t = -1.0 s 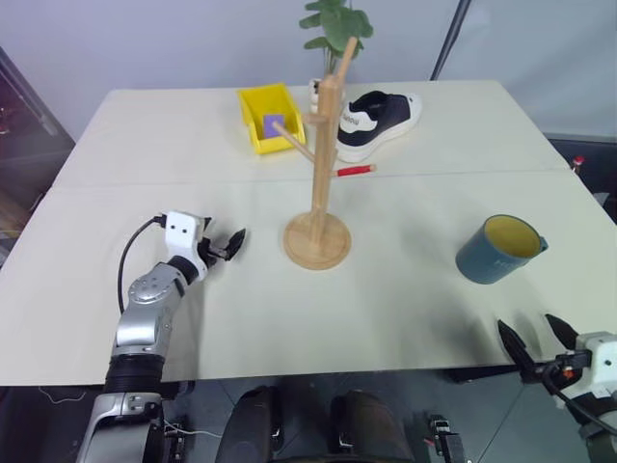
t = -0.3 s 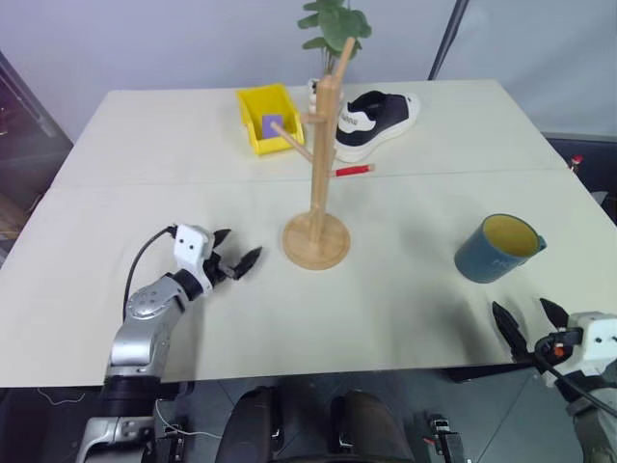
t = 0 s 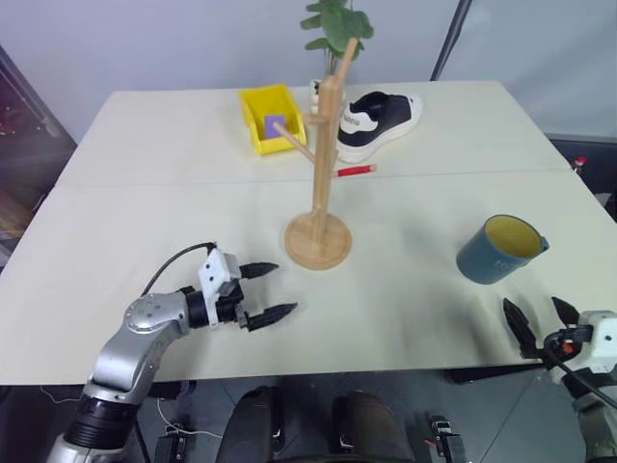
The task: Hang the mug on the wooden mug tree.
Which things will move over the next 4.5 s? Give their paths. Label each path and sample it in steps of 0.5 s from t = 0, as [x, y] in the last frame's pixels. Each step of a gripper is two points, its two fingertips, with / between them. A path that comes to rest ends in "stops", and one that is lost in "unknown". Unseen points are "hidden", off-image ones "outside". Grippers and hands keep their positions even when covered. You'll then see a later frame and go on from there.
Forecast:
blue mug with yellow interior: [499, 249] [499, 249] [499, 249] [490, 246] [487, 243] [468, 249] [410, 232] [369, 208] [360, 202] [348, 205]
left gripper: [279, 265]/[297, 304] [298, 275]/[312, 318] [296, 276]/[312, 319] [297, 273]/[313, 317] [297, 273]/[314, 315] [293, 272]/[310, 314] [281, 253]/[300, 291] [264, 231]/[287, 266] [264, 223]/[287, 258] [267, 206]/[292, 246]
right gripper: [503, 298]/[551, 296] [528, 272]/[578, 271] [511, 260]/[557, 252] [507, 252]/[538, 241] [512, 241]/[520, 234] [496, 232]/[501, 227] [432, 202]/[436, 194] [389, 174]/[391, 164] [375, 166]/[378, 157] [362, 170]/[364, 160]

